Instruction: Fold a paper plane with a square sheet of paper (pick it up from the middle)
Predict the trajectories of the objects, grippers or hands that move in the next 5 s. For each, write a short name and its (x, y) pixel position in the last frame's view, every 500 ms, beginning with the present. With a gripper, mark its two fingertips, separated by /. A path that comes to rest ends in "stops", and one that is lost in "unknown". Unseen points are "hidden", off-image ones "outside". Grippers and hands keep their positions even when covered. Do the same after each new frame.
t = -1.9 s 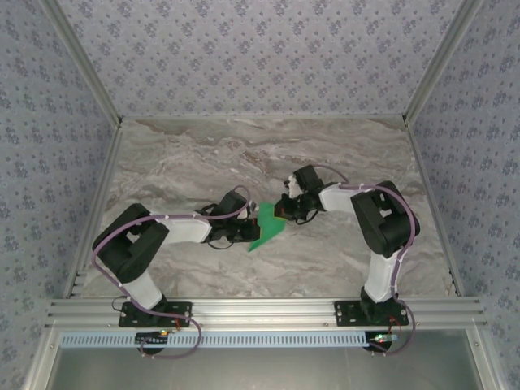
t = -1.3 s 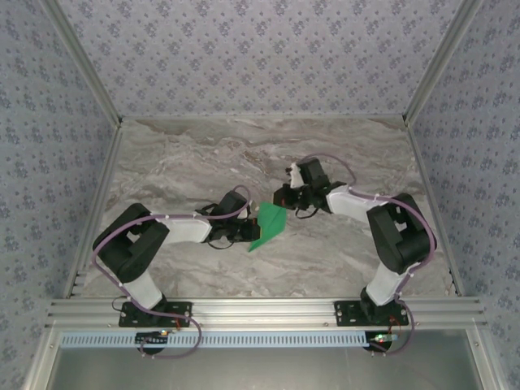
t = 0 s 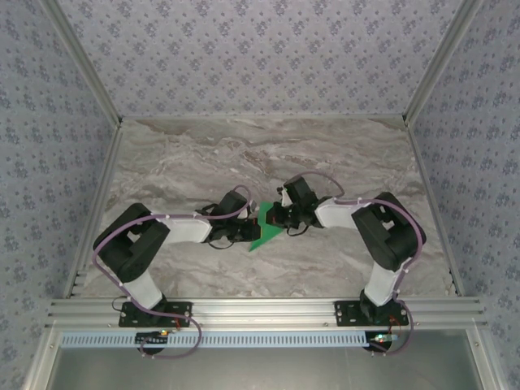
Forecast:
robot's left gripper: (259, 236)/(259, 236) (258, 233)/(261, 233) (260, 240)/(264, 239) (255, 245)/(259, 244) (253, 238)/(257, 236) (259, 235)/(262, 234) (256, 243)/(258, 242) (245, 257)/(245, 257) (256, 231)/(256, 231) (254, 241)/(255, 241) (254, 241)/(254, 241)

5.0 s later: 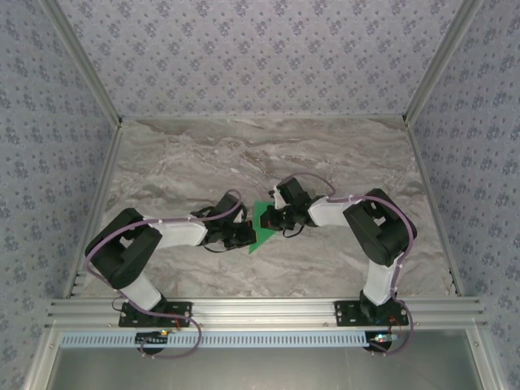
green paper sheet: (264, 222) (264, 221) (265, 221) (263, 214) (261, 205) (259, 197) (256, 196) (253, 196) (234, 195) hidden hidden
robot's left gripper: (254, 241)/(254, 241) (255, 240)/(255, 240) (245, 234)/(257, 229) (219, 230)/(239, 218) (222, 233)/(241, 218) (240, 223)/(251, 205) (246, 212)/(250, 201) (243, 209)/(245, 206) (229, 206)/(230, 206) (216, 210)/(219, 210) (231, 213)/(252, 215)
robot's right gripper: (260, 226)/(260, 226) (281, 197)/(282, 198) (279, 202)/(287, 206) (260, 218)/(268, 222) (257, 210)/(257, 210) (255, 188)/(256, 188) (251, 187)/(252, 188) (250, 190)/(250, 191) (261, 192)/(272, 201) (287, 203)/(305, 211) (293, 210)/(310, 216)

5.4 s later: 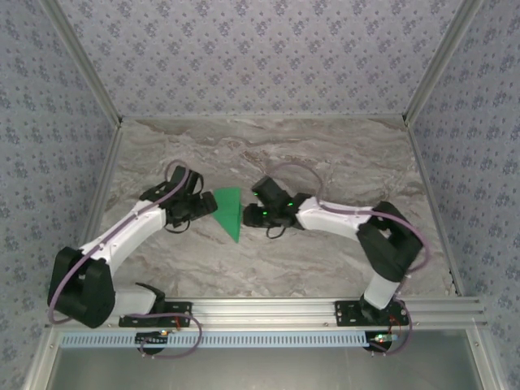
green paper sheet: (227, 210) (232, 210) (253, 219) (255, 219) (257, 218) (258, 217) (258, 217) stops
robot's left gripper: (186, 216)/(210, 206) (176, 224)/(199, 210) (185, 225)/(208, 212) (209, 229)/(228, 216) (230, 232)/(242, 221) (241, 230)/(249, 223) (245, 227)/(252, 220) (252, 221)/(253, 221) (257, 218)/(257, 218) (256, 219)/(256, 219) (248, 216)/(254, 210)
robot's right gripper: (246, 219)/(255, 220) (228, 225)/(235, 225) (254, 234)/(261, 231) (258, 221)/(264, 220) (264, 223)/(270, 223) (265, 221)/(269, 222) (265, 221)/(269, 222) (262, 222)/(272, 223) (267, 235)/(281, 227) (262, 233)/(270, 227) (266, 229)/(266, 228)

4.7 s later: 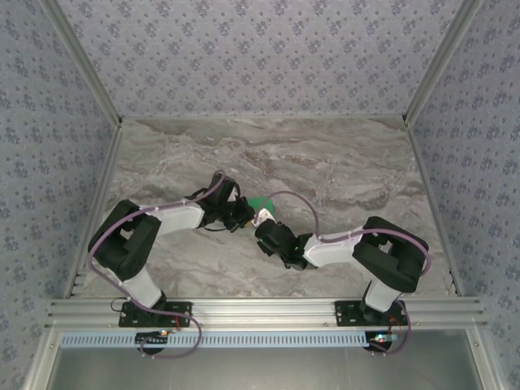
robot's left gripper: (256, 219)/(256, 219) (234, 209)/(243, 198) (232, 221)/(241, 212) (245, 219)/(251, 214) (251, 219)/(256, 215) (253, 221)/(256, 217) (254, 220)/(257, 217) (254, 221)/(258, 217) (254, 221)/(258, 217) (253, 218)/(257, 214) (250, 223)/(255, 220)
robot's right gripper: (265, 232)/(268, 229) (264, 228)/(264, 227) (259, 224)/(260, 224) (257, 229)/(258, 229) (258, 228)/(258, 228) (258, 227)/(259, 228) (257, 227)/(260, 228) (261, 233)/(266, 232) (260, 234)/(264, 232) (264, 233)/(264, 233) (259, 230)/(260, 230)

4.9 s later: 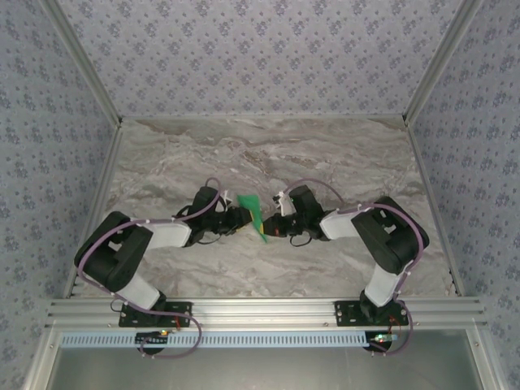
robot's left gripper: (248, 222)/(253, 219) (254, 223)/(259, 220) (257, 224)/(261, 221) stops
robot's right gripper: (260, 230)/(260, 230) (260, 232)/(260, 233) (260, 233)/(260, 233) (263, 235)/(264, 236) (264, 236)/(266, 237) (268, 241)/(269, 241) (266, 235)/(268, 235) (262, 239)/(263, 239) (266, 243)/(266, 243) (271, 244)/(271, 244) (265, 237)/(265, 237)

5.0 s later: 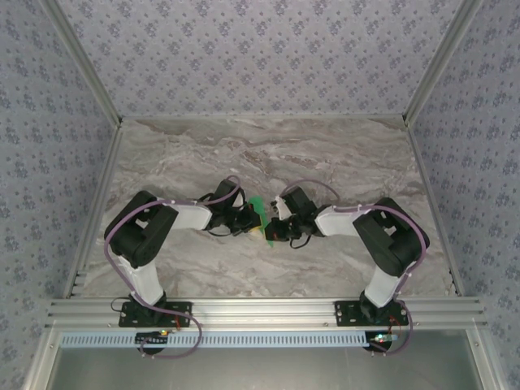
robot's left gripper: (260, 226)/(260, 225) (259, 225)/(260, 225) (259, 224)/(259, 224) (250, 215)/(256, 213) (252, 210)/(257, 208) (250, 214)/(255, 212) (228, 197)/(233, 195) (240, 198)/(244, 197) (257, 218)/(258, 218) (240, 199)/(242, 199) (220, 190)/(225, 187)
robot's right gripper: (265, 237)/(265, 238) (275, 250)/(275, 250) (263, 234)/(264, 234) (265, 236)/(265, 236) stops

